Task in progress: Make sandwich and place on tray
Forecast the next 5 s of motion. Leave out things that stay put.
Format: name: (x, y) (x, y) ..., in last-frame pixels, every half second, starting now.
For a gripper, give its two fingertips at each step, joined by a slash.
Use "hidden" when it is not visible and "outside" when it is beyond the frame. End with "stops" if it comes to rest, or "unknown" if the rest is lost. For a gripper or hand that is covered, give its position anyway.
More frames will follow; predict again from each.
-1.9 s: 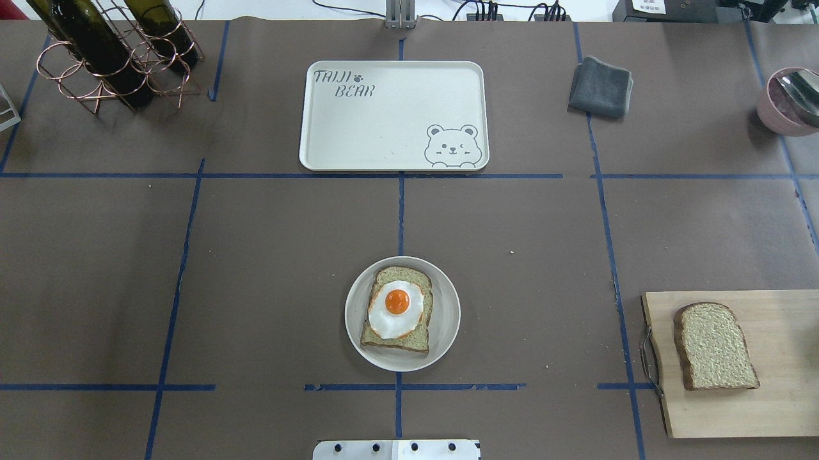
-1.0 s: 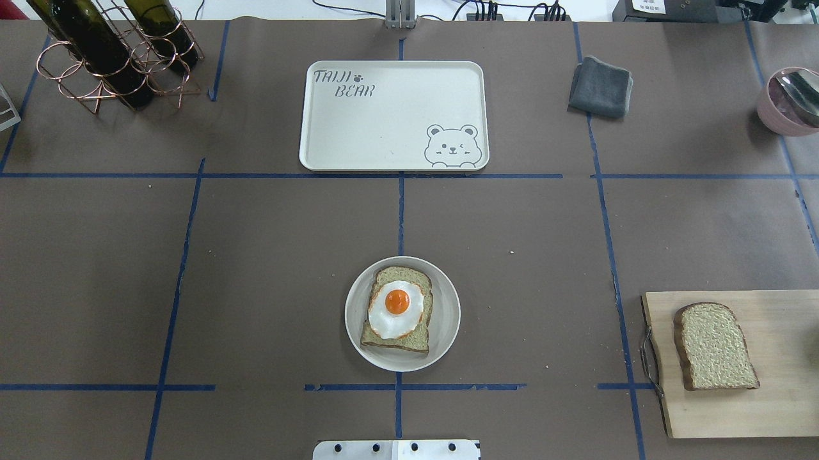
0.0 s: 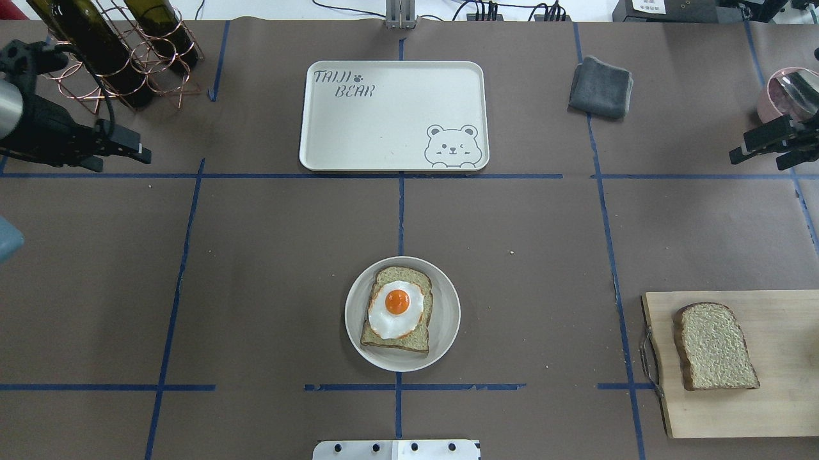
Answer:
plain bread slice: (715, 346) (715, 346) (715, 346) (715, 346) (715, 346) (716, 346) (719, 348) (717, 347) (710, 344) (678, 316) (587, 268)
robot's left gripper: (104, 166)/(149, 159) (196, 200)/(241, 187) (227, 221)/(271, 208) (233, 228)/(278, 216) stops
robot's right gripper: (733, 160)/(777, 164) (716, 231)/(759, 235) (722, 293)/(767, 296) (728, 319)/(772, 320) (723, 334)/(763, 333) (728, 348)/(756, 347) (734, 353)/(759, 352) (743, 353)/(746, 353) (738, 348)/(740, 348) (723, 327)/(724, 327) (620, 266)/(621, 266)

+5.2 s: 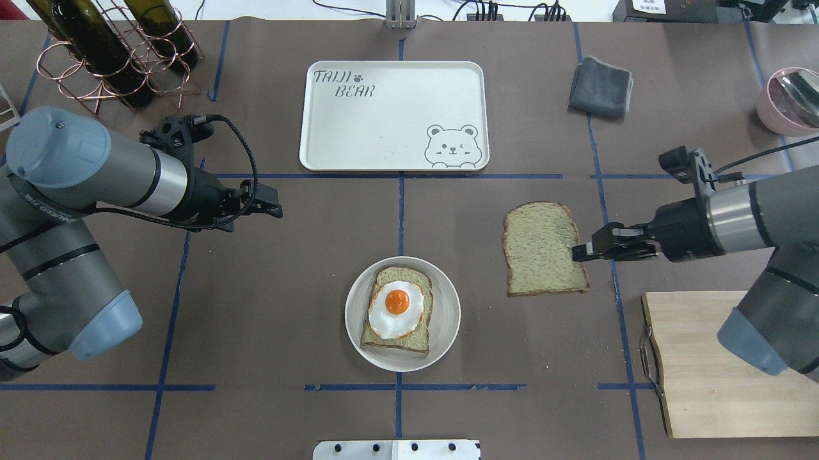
plain bread slice: (544, 248) (442, 268) (403, 291) (397, 302) (396, 302) (397, 303) (397, 303) (397, 303) (397, 303) (398, 306) (403, 296)
robot's left gripper: (234, 225)/(279, 213) (234, 225)/(279, 213) (233, 225)/(278, 213) (233, 226)/(278, 213) (238, 228)/(283, 216) (270, 263)/(315, 252) (305, 301)/(345, 295) (326, 321)/(355, 317) (335, 325)/(356, 322) (347, 324)/(352, 324) (354, 317)/(356, 317)
robot's right gripper: (573, 256)/(574, 256) (463, 277)/(464, 277) (425, 302)/(426, 302) (420, 306)/(426, 307) (415, 265)/(450, 273) (472, 216)/(522, 215) (546, 203)/(600, 193) (635, 183)/(687, 169) (721, 172)/(771, 156) (785, 173)/outside outside

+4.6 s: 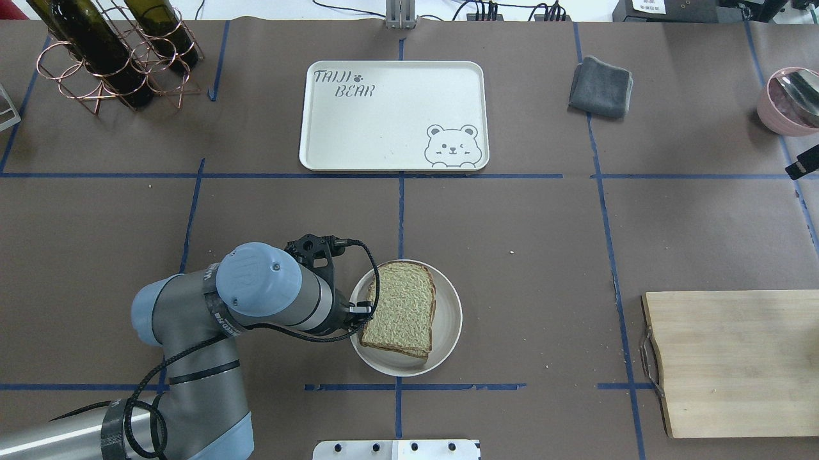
plain bread slice: (399, 308) (405, 290) (403, 263) (401, 220) (399, 163) (396, 111) (393, 106) (390, 101) stops
round white plate: (404, 318) (408, 303) (406, 277) (404, 234) (404, 176) (404, 124) (399, 118) (395, 113) stops
bread slice with fried egg: (399, 314) (403, 300) (401, 274) (400, 232) (400, 176) (400, 125) (397, 120) (393, 115) stops
robot's left gripper: (350, 324)/(352, 324) (351, 308)/(353, 308) (346, 269)/(348, 269) (355, 238)/(357, 236) (364, 202)/(365, 201) (362, 153)/(363, 152) (360, 141)/(361, 139) (365, 144)/(366, 142) (361, 155)/(370, 140) (336, 173)/(348, 158) (252, 191)/(291, 164)
robot's right gripper: (801, 175)/outside outside outside outside outside outside outside outside outside outside outside

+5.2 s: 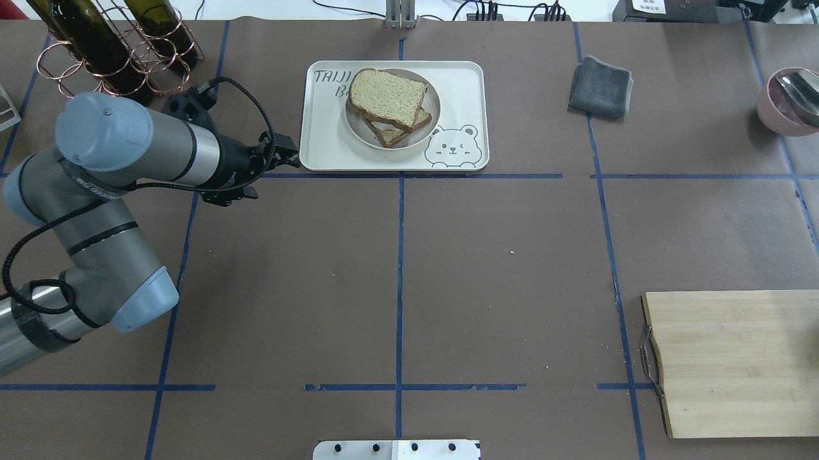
robot's left gripper: (222, 184)/(265, 163) (107, 137)/(160, 134) outside/(10, 126) outside outside outside outside stops

